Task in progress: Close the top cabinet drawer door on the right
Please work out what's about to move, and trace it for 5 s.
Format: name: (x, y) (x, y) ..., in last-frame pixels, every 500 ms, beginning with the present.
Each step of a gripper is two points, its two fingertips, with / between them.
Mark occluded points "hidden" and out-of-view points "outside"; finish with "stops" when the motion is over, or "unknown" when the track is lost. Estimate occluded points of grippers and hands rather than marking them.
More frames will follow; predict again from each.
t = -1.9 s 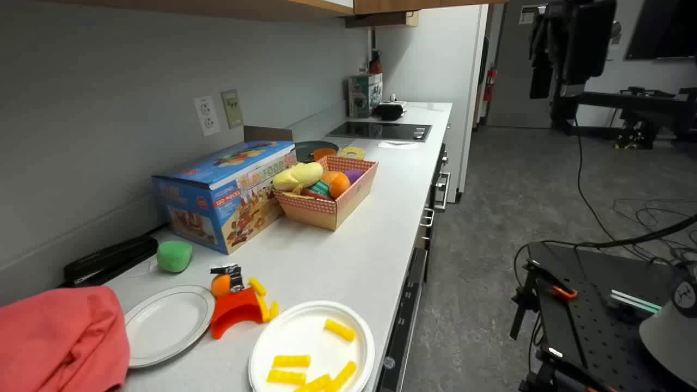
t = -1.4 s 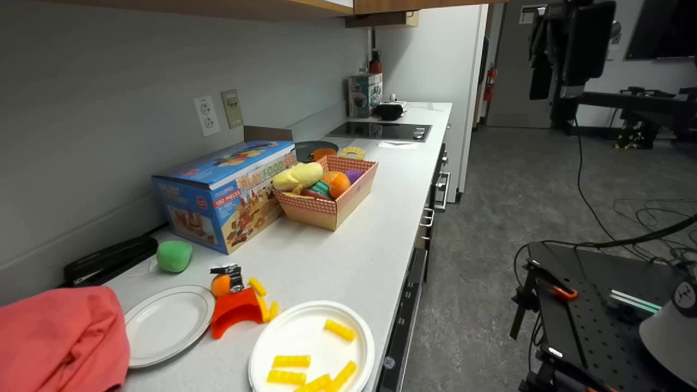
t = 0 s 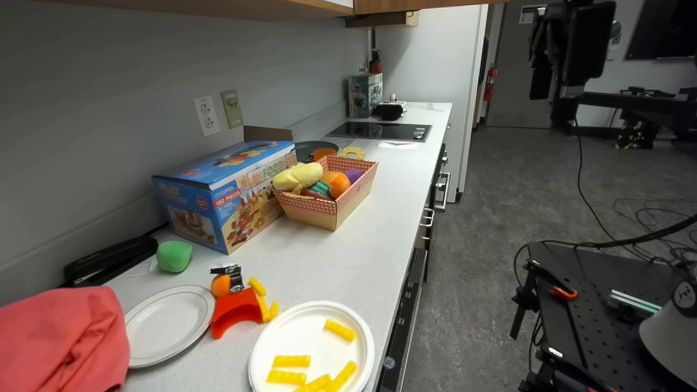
black robot gripper: (538, 98)/(570, 97) (538, 96)/(570, 95) (546, 59)/(570, 58) (542, 35)/(563, 36) (537, 23)/(558, 25) outside outside outside outside outside outside

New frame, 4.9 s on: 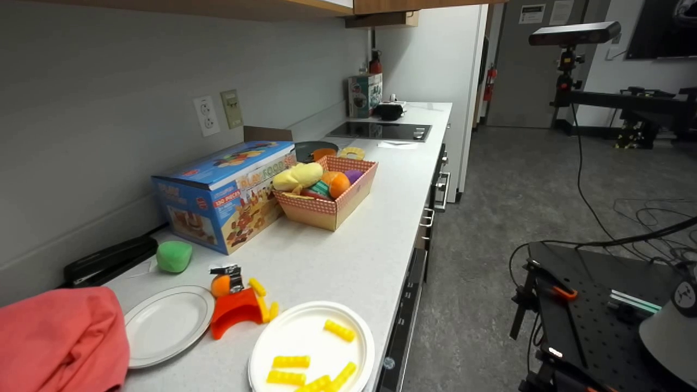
wooden cabinet door: (414, 5) (414, 5) (414, 5) (414, 5) (414, 5) (414, 5) (414, 5) (414, 5) (410, 5) (397, 4) (383, 4)

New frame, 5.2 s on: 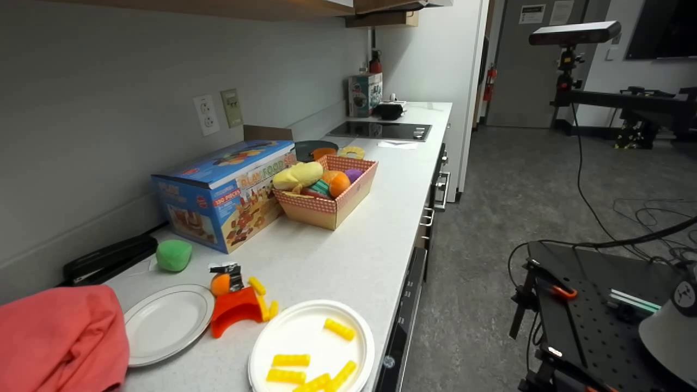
wooden cabinet door: (379, 4) (377, 4) (377, 4) (376, 4) (375, 4) (373, 4) (370, 4) (366, 4) (361, 4) (355, 4) (346, 4)

